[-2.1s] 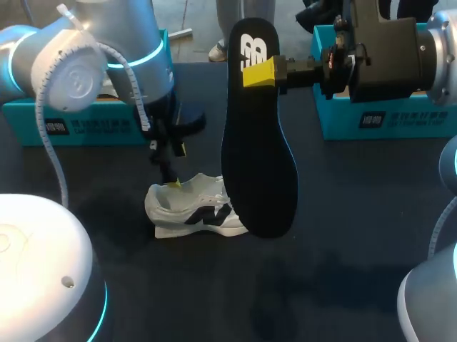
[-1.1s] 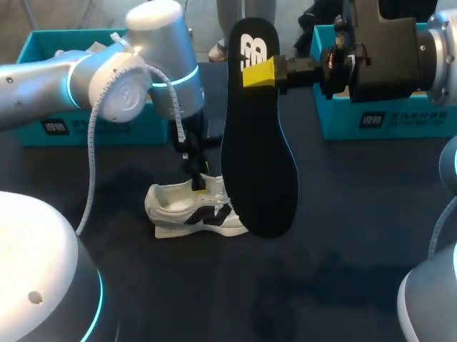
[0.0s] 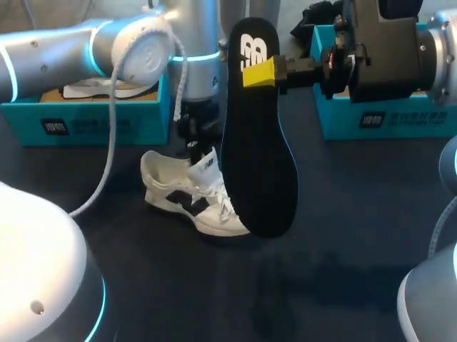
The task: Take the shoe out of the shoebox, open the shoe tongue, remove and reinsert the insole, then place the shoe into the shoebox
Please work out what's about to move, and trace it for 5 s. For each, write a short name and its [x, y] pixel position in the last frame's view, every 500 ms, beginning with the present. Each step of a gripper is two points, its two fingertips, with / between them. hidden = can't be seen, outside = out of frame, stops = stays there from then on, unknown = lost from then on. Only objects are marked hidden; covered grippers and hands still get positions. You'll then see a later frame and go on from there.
white sneaker: [201, 195] [203, 187] [206, 183] [213, 191] [223, 207] [229, 218] stops
black and blue insole: [257, 134] [257, 134] [257, 134] [257, 134] [257, 134] [257, 134] [257, 134] [257, 134] [257, 133] [258, 133] [272, 119]
robot's left gripper: [201, 183]/[200, 184] [208, 171]/[207, 172] [209, 171]/[208, 171] [226, 175]/[225, 175] [236, 193]/[235, 193] [238, 210]/[236, 210] [239, 210]/[238, 209] [260, 198]/[237, 196] [265, 166]/[225, 166] [266, 159]/[226, 162] [264, 128]/[226, 143]
robot's right gripper: [243, 79]/[244, 80] [243, 79]/[244, 80] [243, 79]/[244, 80] [243, 79]/[244, 80] [243, 79]/[244, 80] [243, 79]/[244, 80] [243, 79]/[244, 80] [243, 79]/[244, 80] [243, 79]/[244, 80] [244, 77]/[245, 78] [269, 52]/[269, 53]

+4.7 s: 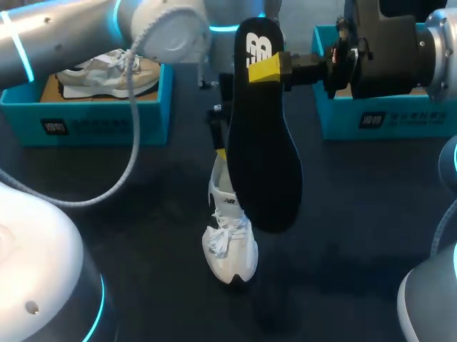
black and blue insole: [262, 130] [279, 111] [296, 91] [300, 86] [291, 88] [282, 91] [276, 92] [275, 84] [287, 77] [298, 71] [295, 67]
robot's left gripper: [267, 149]/[227, 157] [260, 119]/[223, 138] [252, 93]/[221, 121] [238, 75]/[215, 107] [229, 60]/[217, 96] [231, 54]/[229, 91] [250, 42]/[253, 82] [281, 14]/[280, 56] [286, 11]/[283, 54] [285, 13]/[282, 56] [285, 21]/[283, 51]
robot's right gripper: [250, 75]/[250, 75] [285, 34]/[284, 36] [297, 25]/[297, 27] [294, 32]/[294, 33] [286, 41]/[286, 43] [277, 45]/[277, 47] [268, 49]/[268, 51] [267, 44]/[267, 45] [286, 31]/[286, 32] [296, 23]/[296, 24] [291, 25]/[291, 26]

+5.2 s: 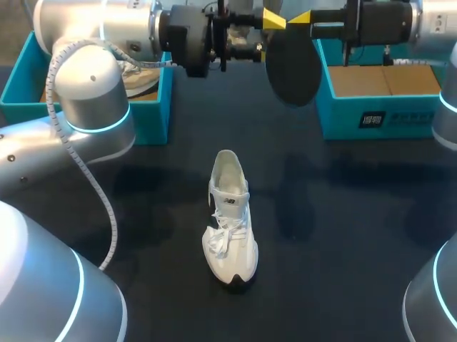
black and blue insole: [293, 63] [289, 52] [281, 68] [271, 97] [276, 103] [275, 103] [275, 104] [267, 101] [256, 100] [251, 99] [245, 95]
robot's left gripper: [284, 27]/[282, 48] [282, 38]/[282, 42] [274, 65]/[274, 68] [262, 91]/[262, 94] [268, 94]/[268, 96] [268, 94]/[268, 96] [268, 94]/[268, 96] [261, 92]/[261, 94] [247, 91]/[246, 94] [246, 91]/[246, 93] [237, 85]/[237, 88]
robot's right gripper: [288, 24]/[288, 26] [280, 24]/[280, 25] [283, 12]/[283, 37] [296, 11]/[297, 59] [301, 26]/[300, 73] [301, 32]/[300, 77] [301, 31]/[300, 76] [315, 45]/[315, 87] [326, 57]/[327, 95] stops

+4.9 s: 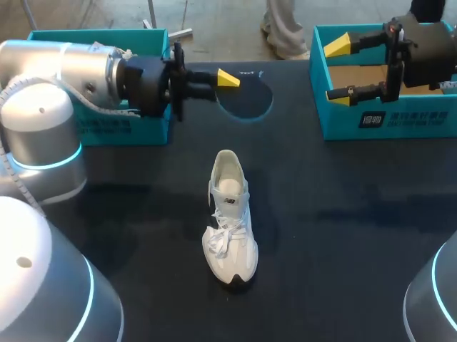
black and blue insole: [245, 95] [243, 89] [240, 84] [238, 89] [235, 94] [235, 102] [237, 106] [238, 105] [240, 106] [242, 109] [242, 110]
robot's left gripper: [238, 85]/[237, 88] [235, 87]/[235, 90] [233, 81]/[233, 84] [229, 80]/[228, 82] [228, 81]/[228, 81] [229, 91]/[229, 90] [230, 92]/[230, 90] [232, 91]/[231, 89] [234, 91]/[233, 89] [235, 94]/[235, 92] [236, 95]/[236, 93]
robot's right gripper: [324, 56]/[326, 94] [324, 56]/[326, 94] [324, 56]/[326, 94] [324, 56]/[326, 94] [324, 56]/[326, 94] [323, 58]/[327, 94] [309, 55]/[324, 90] [280, 55]/[308, 90] [253, 56]/[293, 86] [241, 60]/[289, 82] [228, 58]/[280, 70]

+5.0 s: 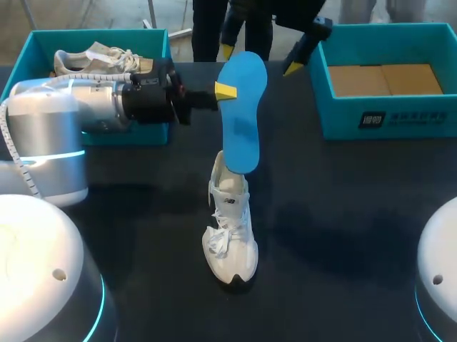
robot's right gripper: [228, 58]/[280, 70] [225, 59]/[279, 66] [223, 58]/[277, 65] [223, 59]/[277, 66] [214, 64]/[267, 71] [209, 64]/[263, 70] [217, 63]/[271, 73] [255, 64]/[303, 79] [279, 78]/[319, 97] [286, 88]/[315, 111] [292, 87]/[303, 114]

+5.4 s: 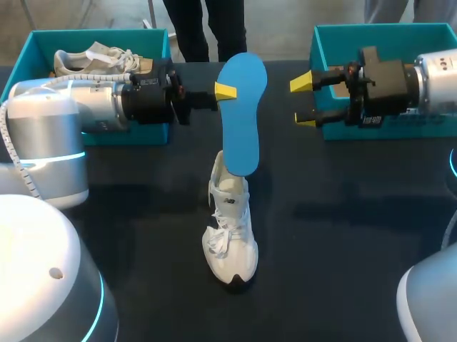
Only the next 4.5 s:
black and blue insole: [242, 111] [237, 102] [233, 90] [234, 76] [231, 65] [231, 71] [233, 77] [238, 86] [245, 91] [253, 92]
robot's left gripper: [236, 95]/[235, 93] [235, 94]/[235, 93] [228, 82]/[227, 81] [228, 78]/[228, 79] [225, 73]/[225, 75] [225, 75]/[225, 78] [225, 75]/[225, 78] [229, 82]/[229, 84] [238, 86]/[237, 88] [247, 87]/[247, 89]
robot's right gripper: [291, 89]/[295, 117] [291, 87]/[296, 115] [291, 87]/[296, 115] [291, 87]/[296, 115] [291, 87]/[296, 115] [291, 86]/[296, 115] [291, 86]/[296, 115] [291, 87]/[296, 115] [282, 87]/[288, 116] [264, 83]/[270, 112]

